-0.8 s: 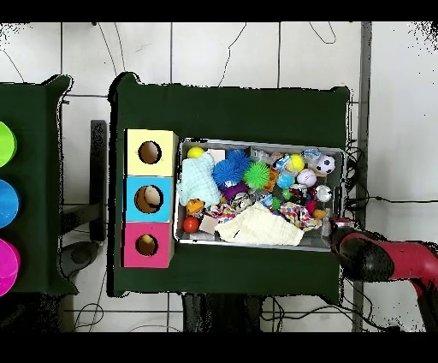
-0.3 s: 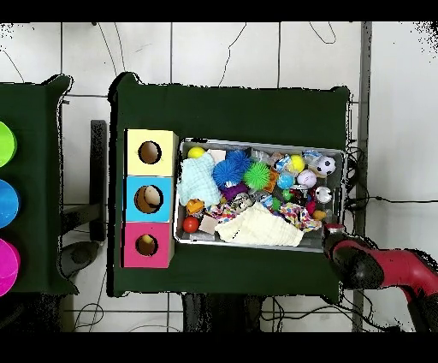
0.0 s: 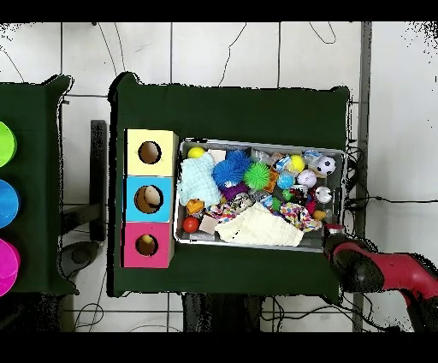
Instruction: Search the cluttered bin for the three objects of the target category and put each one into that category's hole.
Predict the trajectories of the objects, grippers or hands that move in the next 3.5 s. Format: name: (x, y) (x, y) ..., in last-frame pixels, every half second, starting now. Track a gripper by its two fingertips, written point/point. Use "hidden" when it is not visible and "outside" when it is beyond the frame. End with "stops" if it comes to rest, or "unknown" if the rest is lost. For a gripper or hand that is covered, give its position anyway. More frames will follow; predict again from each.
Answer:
multicolored polka-dot cloth: (299, 216) (299, 216) (299, 216) (297, 216) (292, 213) (287, 211) (282, 210) (279, 209)
small orange toy: (319, 215) (319, 215) (318, 215) (316, 214) (313, 213) (308, 210) (306, 209) hidden
small green toy: (276, 203) (276, 203) (276, 203) (275, 203) (274, 201) (272, 199) (270, 198) (268, 197)
gripper: (323, 235)/(323, 224) (324, 235)/(324, 224) (322, 235)/(322, 223) (314, 233)/(314, 221) (312, 231)/(311, 220) (306, 228)/(305, 216) (295, 222)/(294, 210) (285, 217)/(283, 204)

